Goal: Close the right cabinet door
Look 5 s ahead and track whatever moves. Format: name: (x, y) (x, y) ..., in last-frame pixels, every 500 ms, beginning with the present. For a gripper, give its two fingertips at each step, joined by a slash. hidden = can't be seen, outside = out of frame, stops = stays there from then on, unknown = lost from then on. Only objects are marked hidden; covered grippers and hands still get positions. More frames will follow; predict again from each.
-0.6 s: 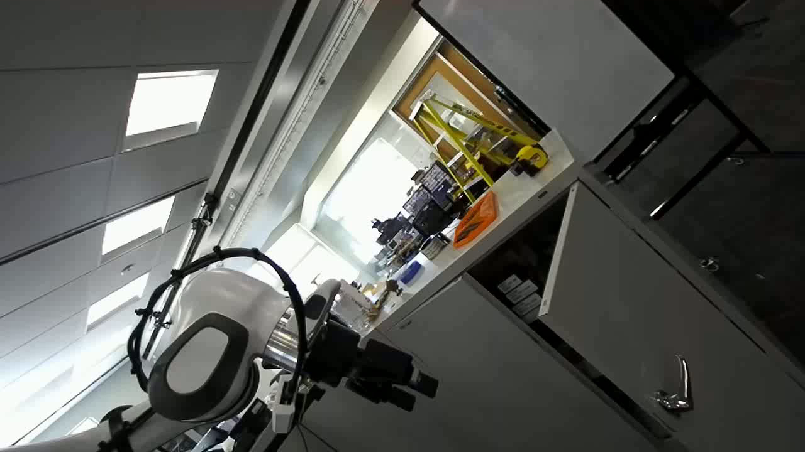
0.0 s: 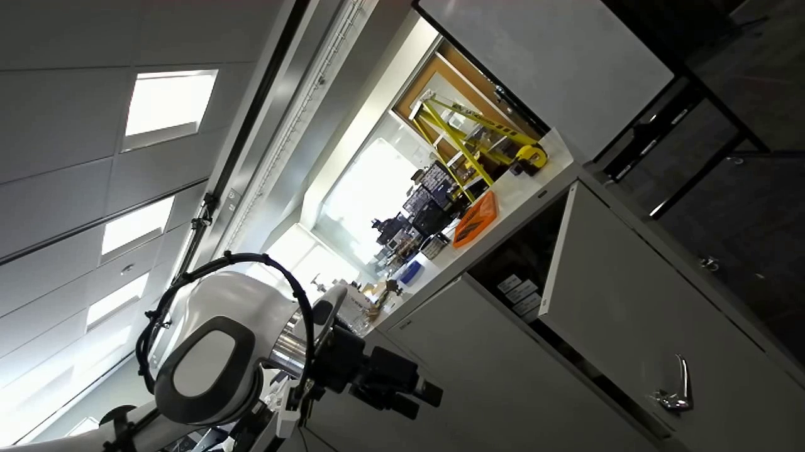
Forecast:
gripper: (440, 395)/(418, 410) (443, 375)/(420, 386) (487, 353)/(459, 349) (531, 338)/(500, 316) (567, 327)/(538, 290) (576, 326)/(549, 287) (571, 308)/(551, 276) (588, 294)/(583, 284) (602, 313)/(600, 309) (581, 321)/(580, 317) (560, 324)/(559, 320)

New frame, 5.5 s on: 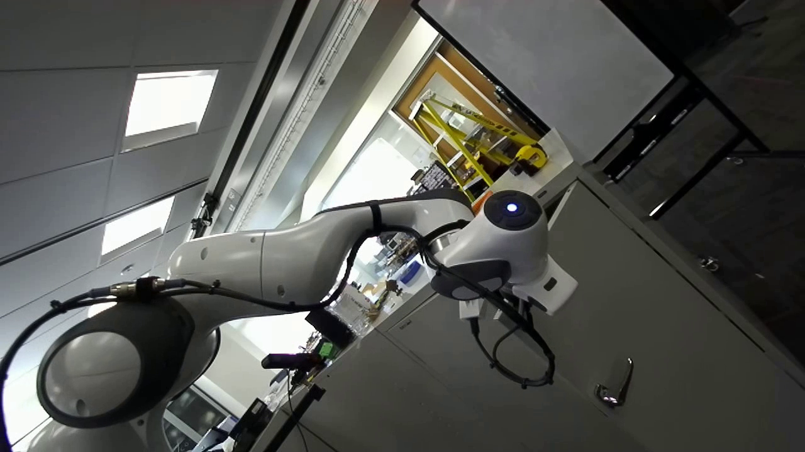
gray cabinet door with metal handle: (655, 349) (646, 345) (636, 341) (630, 337) (628, 333) stops
gripper: (525, 313)/(525, 310) (490, 309)/(490, 306) (483, 312)/(483, 310) (486, 309)/(486, 307) (487, 305)/(487, 303) (481, 291)/(480, 289) (475, 283)/(475, 281) (470, 281)/(470, 279) (469, 280)/(469, 279) (475, 298)/(474, 297) (479, 311)/(478, 310)

